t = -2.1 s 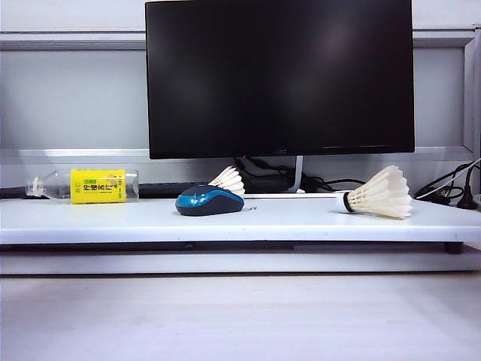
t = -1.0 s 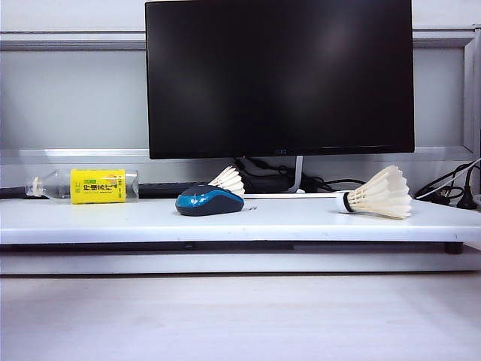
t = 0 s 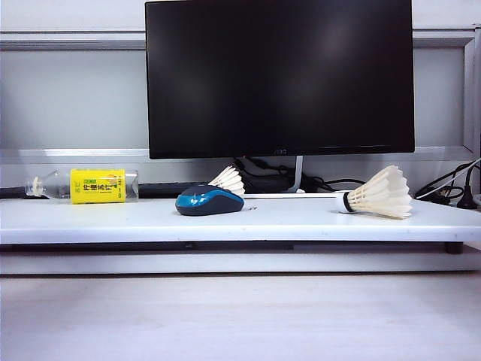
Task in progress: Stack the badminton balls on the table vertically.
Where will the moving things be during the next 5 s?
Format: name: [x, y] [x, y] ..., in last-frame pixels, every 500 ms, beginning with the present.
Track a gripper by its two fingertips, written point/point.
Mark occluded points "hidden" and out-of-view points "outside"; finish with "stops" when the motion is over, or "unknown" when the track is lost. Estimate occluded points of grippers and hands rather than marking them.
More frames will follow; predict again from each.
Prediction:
robot's left gripper: outside outside outside [12, 33]/outside [40, 96]/[60, 63] [54, 153]/[79, 129] [45, 162]/[71, 138] [41, 167]/[67, 143] stops
robot's right gripper: outside outside [475, 35]/outside [409, 66]/[429, 82] [373, 101]/[391, 109] [336, 159]/[351, 160] [337, 174]/[349, 174] [329, 188]/[340, 188] [331, 191]/[342, 190] [334, 201]/[344, 200] [339, 201]/[348, 200]

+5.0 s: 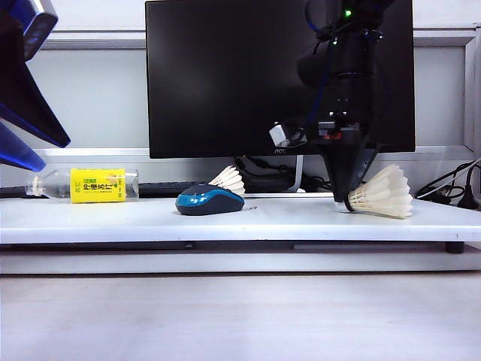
white feather shuttlecock: [377, 194] [378, 194] [361, 189] [322, 175] [274, 140] [268, 78] [298, 15] hidden [403, 29] [346, 120] [342, 158]
robot's left gripper: [41, 167]/[66, 144] [41, 167]/[66, 144] [42, 167]/[66, 144] [42, 167]/[66, 144] [41, 167]/[66, 144] [42, 167]/[66, 144] [42, 167]/[66, 144] [42, 167]/[66, 144] [47, 161]/[71, 139] [53, 153]/[77, 131] [52, 149]/[76, 131]
robot's right gripper: [339, 201]/[348, 200] [339, 214]/[348, 212] [337, 213]/[343, 211] [283, 178]/[293, 179] [243, 128]/[252, 132] [235, 67]/[245, 73] outside outside outside [327, 89]/[340, 92] [328, 135]/[342, 137]

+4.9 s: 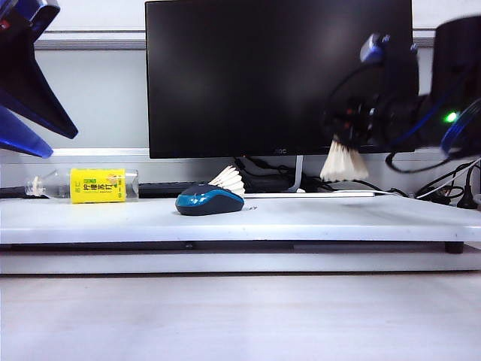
white feather shuttlecock: [343, 153] [339, 170] [338, 181] stops
robot's left gripper: [49, 153]/[74, 134] [49, 150]/[74, 133] [49, 150]/[75, 132] [58, 137]/[83, 120] [66, 102]/[97, 80] [104, 107]/[132, 85] [158, 99]/[180, 90] [188, 141]/[203, 144] [199, 175]/[212, 184] [201, 182]/[213, 192] [202, 192]/[211, 199]
robot's right gripper: [331, 127]/[344, 129] [324, 147]/[338, 149] [322, 157]/[339, 159] [300, 121]/[322, 127] [288, 78]/[307, 91] [306, 41]/[322, 55] [297, 43]/[314, 61] [294, 39]/[310, 59] stops

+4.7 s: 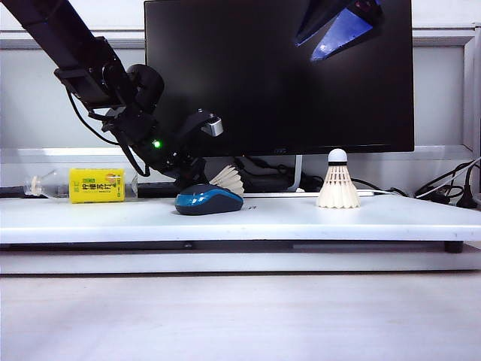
white feather shuttlecock: [221, 187] [223, 183] [225, 180] [238, 147] [266, 171] [290, 192] stops
robot's left gripper: [201, 184]/[213, 194] [203, 194]/[210, 199] [205, 191]/[212, 195] [214, 140]/[220, 138] [260, 160]/[265, 159] [266, 198]/[270, 200] [266, 197]/[274, 200] [249, 158]/[260, 156] outside outside outside
robot's right gripper: [294, 40]/[309, 59] [292, 36]/[307, 57] [292, 36]/[308, 58] [312, 66]/[328, 81] [323, 72]/[338, 86] [326, 72]/[340, 87] [326, 72]/[340, 87] [331, 74]/[342, 87] [324, 62]/[331, 80] [297, 59]/[298, 74] [285, 108]/[282, 114]

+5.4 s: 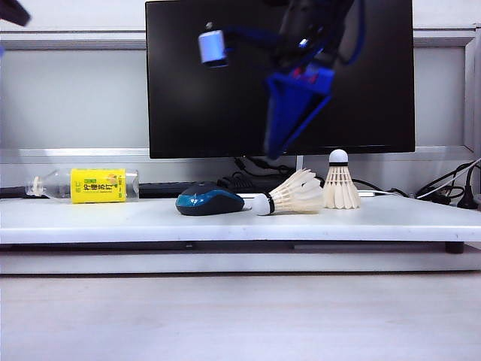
white feather shuttlecock: [290, 194] [290, 194] [290, 194] [291, 194] [294, 195] [272, 169] [263, 105] [308, 26] hidden hidden hidden
robot's left gripper: outside/[22, 15] [2, 40]/[30, 6] [2, 40]/[29, 7] outside/[26, 13] outside/[25, 15] outside/[25, 16] outside/[24, 18] outside/[24, 18] outside/[24, 17] [5, 46]/[27, 5] [11, 40]/outside
robot's right gripper: [270, 155]/[267, 151] [267, 193]/[260, 184] [258, 197]/[252, 186] [265, 209]/[259, 198] [263, 217]/[258, 208] [255, 209]/[253, 201] [221, 98]/[228, 96] outside outside outside outside

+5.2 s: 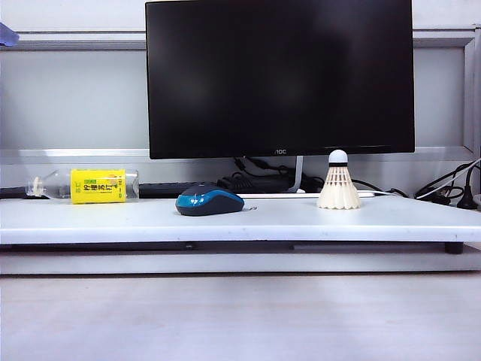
white feather shuttlecock: hidden hidden hidden [422, 29] [362, 78] [347, 120] [338, 131] [339, 147] [339, 158] [337, 163] [337, 162]
robot's left gripper: [12, 39]/outside [12, 38]/outside [12, 39]/outside [8, 43]/outside [3, 49]/[26, 10] outside/[24, 16] outside/[24, 15] outside/[22, 19] outside/[22, 19] outside/[23, 17] [3, 9]/outside
robot's right gripper: outside outside outside outside [354, 44]/[363, 52] [341, 94]/[351, 101] [327, 112]/[336, 118] [328, 122]/[338, 127] [327, 137]/[340, 143] [327, 69]/[345, 78] outside

